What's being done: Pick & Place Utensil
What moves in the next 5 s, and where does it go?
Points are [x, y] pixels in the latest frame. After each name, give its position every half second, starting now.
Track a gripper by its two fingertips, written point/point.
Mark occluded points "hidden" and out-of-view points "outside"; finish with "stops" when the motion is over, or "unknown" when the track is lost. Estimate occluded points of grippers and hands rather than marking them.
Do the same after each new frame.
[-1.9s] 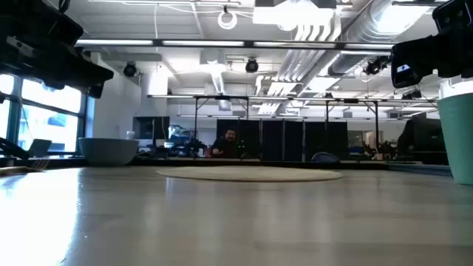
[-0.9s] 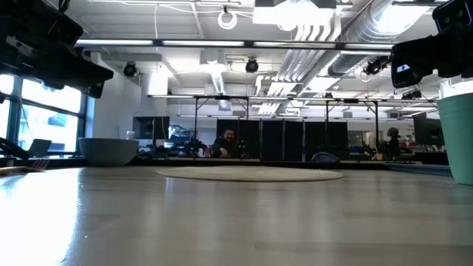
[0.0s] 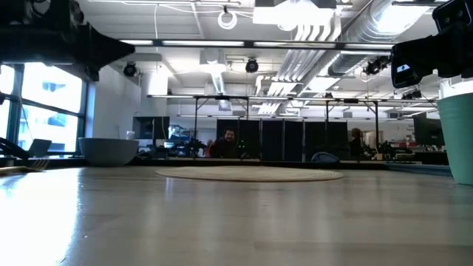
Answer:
robot's left gripper: [135, 48]/[135, 48] [152, 60]/[152, 60] [147, 38]/[147, 38] [152, 58]/[152, 58] [147, 99]/[152, 99] [131, 129]/[141, 129] [126, 143]/[136, 144] [124, 145]/[133, 146] [124, 146]/[128, 146] [129, 147]/[130, 147] [137, 142]/[138, 142]

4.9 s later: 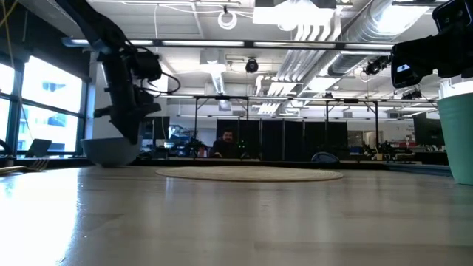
grey-blue bowl: [112, 151] [141, 141] [175, 120] [214, 129] [246, 138] [247, 144] [245, 149] [246, 151] [250, 153] stops
robot's left gripper: [134, 144]/[135, 144] [158, 131]/[158, 131] [191, 106]/[191, 106] [237, 119]/[237, 119] [235, 136]/[235, 136] [246, 136]/[246, 137] [240, 145]/[240, 146] [246, 147]/[246, 147] [248, 146]/[248, 148] [255, 119]/[255, 120] [188, 75]/[183, 69]

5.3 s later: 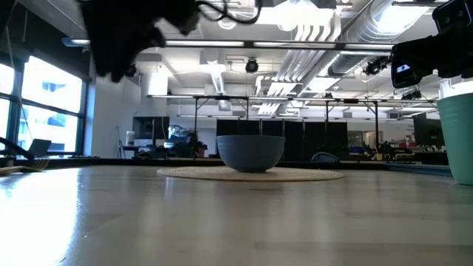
gold spoon: hidden hidden hidden hidden hidden hidden hidden [6, 176] [89, 165] [137, 178] [144, 182]
robot's left gripper: [112, 84]/[99, 80] outside outside outside outside outside outside outside [138, 151]/[137, 151] [186, 184]/[186, 184] [186, 182]/[187, 186]

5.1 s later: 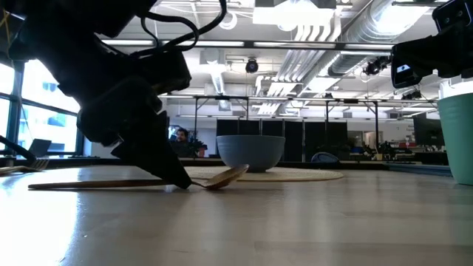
gold spoon: [143, 182] [143, 182] [142, 182] [175, 146] [217, 100] [228, 109] [229, 133] [231, 137] stops
robot's left gripper: [185, 184]/[186, 187] [181, 182]/[182, 183] [191, 200]/[193, 202] [198, 190]/[198, 190] [248, 114]/[249, 114] [252, 118]/[252, 118] [254, 145]/[254, 145] [252, 154]/[253, 154] [250, 155]/[252, 154] [249, 121]/[251, 120] [185, 72]/[186, 72]

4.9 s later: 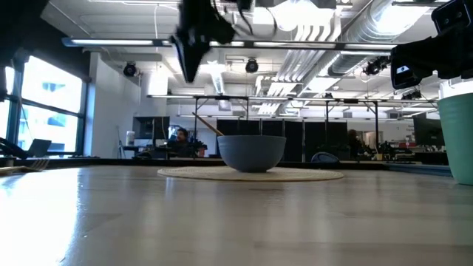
gold fork: [13, 169] [13, 169] [13, 169] [13, 169] [13, 169] [14, 169] [31, 170] [89, 173] [107, 174] stops
robot's left gripper: [189, 84]/[191, 84] [78, 79]/[79, 80] [25, 141]/[28, 143] [15, 153]/[18, 156] [5, 161]/[11, 163] [3, 166]/[10, 168] [18, 176]/[25, 178] [107, 172]/[111, 172] [131, 159]/[135, 158] [134, 168]/[146, 168] [140, 157]/[150, 158]

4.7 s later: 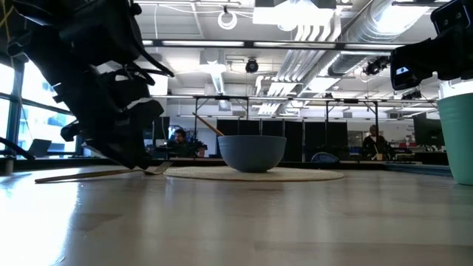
gold fork: [108, 173] [108, 173] [107, 173] [106, 173] [129, 129] [156, 96] [203, 110] [232, 127] [234, 136] stops
robot's left gripper: [134, 168]/[146, 168] [136, 155]/[146, 156] [130, 174]/[141, 177] [133, 175]/[135, 175] [128, 170]/[129, 170] [193, 88]/[194, 88] [244, 104]/[245, 104] [241, 142]/[242, 142] [243, 151]/[244, 151] [247, 150]/[253, 149] [251, 110]/[257, 108]

